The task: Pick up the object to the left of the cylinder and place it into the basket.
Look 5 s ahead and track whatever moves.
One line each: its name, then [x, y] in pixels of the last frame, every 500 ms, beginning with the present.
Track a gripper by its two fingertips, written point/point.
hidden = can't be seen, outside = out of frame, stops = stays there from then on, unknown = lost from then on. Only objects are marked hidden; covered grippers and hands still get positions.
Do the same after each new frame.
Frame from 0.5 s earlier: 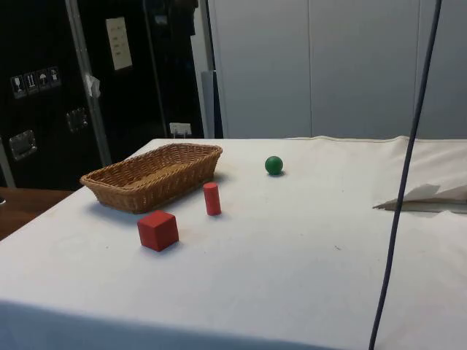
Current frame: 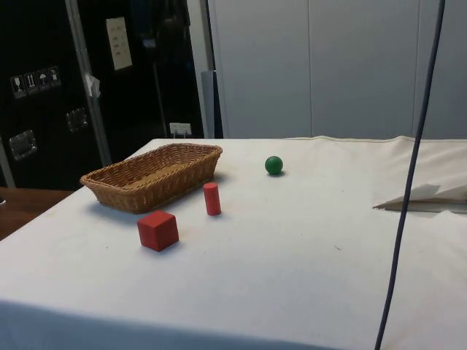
red cube: [158, 230] [158, 230] [158, 230] [158, 230] [158, 230] [158, 230] [158, 230] [157, 229] [155, 227] [154, 225] [148, 196]
black robot gripper: [153, 63]/[180, 58] [139, 97]/[168, 87] [125, 131]/[156, 116] [119, 167]/[150, 148] [122, 200]/[153, 177] [130, 221]/[159, 195] [139, 232]/[167, 205] [143, 236]/[168, 210] [143, 234]/[165, 212] [143, 233]/[162, 214] [137, 204]/[156, 187]

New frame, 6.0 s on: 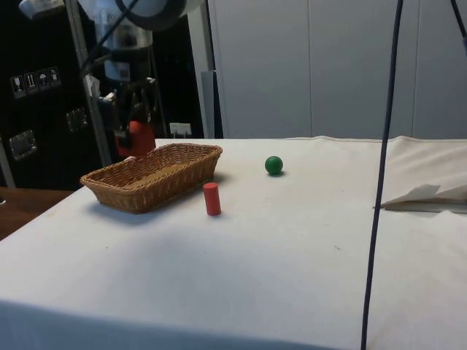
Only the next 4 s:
red cube: [135, 139] [140, 138] [145, 144] [153, 160] [157, 170] stops
black robot gripper: [125, 146]/[144, 131] [130, 146]/[149, 132] [136, 152]/[154, 138] [145, 169]/[161, 153] [145, 175]/[164, 158] [139, 166]/[161, 149] [132, 156]/[158, 140] [129, 139]/[157, 124] [133, 127]/[161, 114]

